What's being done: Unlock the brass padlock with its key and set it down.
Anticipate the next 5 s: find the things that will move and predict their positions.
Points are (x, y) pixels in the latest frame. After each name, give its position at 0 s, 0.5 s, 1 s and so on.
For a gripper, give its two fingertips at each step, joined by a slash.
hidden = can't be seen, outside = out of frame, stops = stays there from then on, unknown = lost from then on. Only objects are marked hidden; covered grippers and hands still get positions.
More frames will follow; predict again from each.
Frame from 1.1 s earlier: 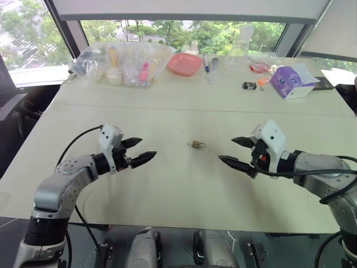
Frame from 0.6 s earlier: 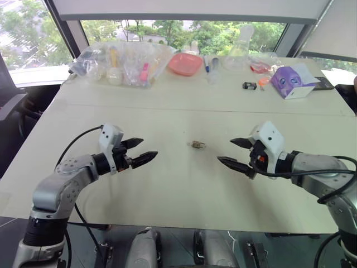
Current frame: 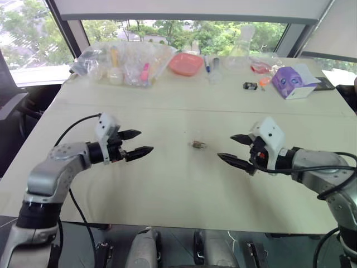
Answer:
brass padlock: (198, 145) (198, 145) (198, 145) (197, 144) (195, 141) (193, 128) (191, 115) (190, 112) (190, 111) (189, 109) (188, 107)
small silver key: (190, 144) (190, 144) (189, 144) (188, 143) (186, 139) (184, 126) (182, 113) (181, 109) (182, 109) (179, 107) (178, 106)
left gripper: (142, 132)/(154, 147) (178, 125)/(181, 145) (166, 128)/(168, 149) (153, 133)/(155, 156) (154, 130)/(159, 151) (167, 120)/(170, 134) (179, 110)/(181, 117) (183, 108)/(184, 111) (182, 107)/(184, 110) (180, 102)/(183, 108) (184, 101)/(186, 106)
right gripper: (230, 137)/(217, 154) (217, 143)/(205, 160) (212, 136)/(200, 152) (200, 138)/(193, 149) (193, 137)/(189, 143) (190, 123)/(187, 130) (188, 109)/(186, 117) (187, 106)/(185, 114) (188, 104)/(185, 113) (186, 103)/(183, 111) (184, 101)/(183, 110)

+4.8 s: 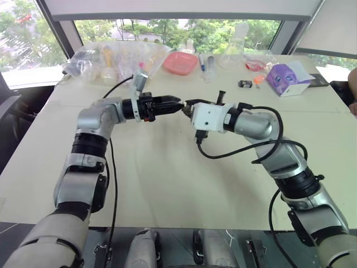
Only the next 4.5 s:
brass padlock: (189, 108) (187, 107) (183, 104) (183, 106) (183, 107) (184, 108) (185, 112) (192, 125) (198, 139) (197, 143)
small silver key: (178, 106) hidden hidden hidden hidden hidden hidden hidden (192, 147) (190, 146)
left gripper: (181, 100)/(185, 106) (187, 102)/(189, 107) (182, 101)/(184, 105) (182, 103)/(184, 107) (182, 104)/(184, 108) (183, 103)/(185, 108) (184, 106)/(187, 110) (189, 118)/(194, 123) (194, 131)/(202, 137) (183, 128)/(192, 136)
right gripper: (185, 101)/(182, 110) (184, 100)/(183, 111) (199, 93)/(187, 123) (204, 85)/(186, 111) (206, 89)/(186, 111) (208, 90)/(188, 110) (211, 92)/(190, 111) (218, 114)/(199, 133) (225, 136)/(209, 156) (229, 145)/(213, 164)

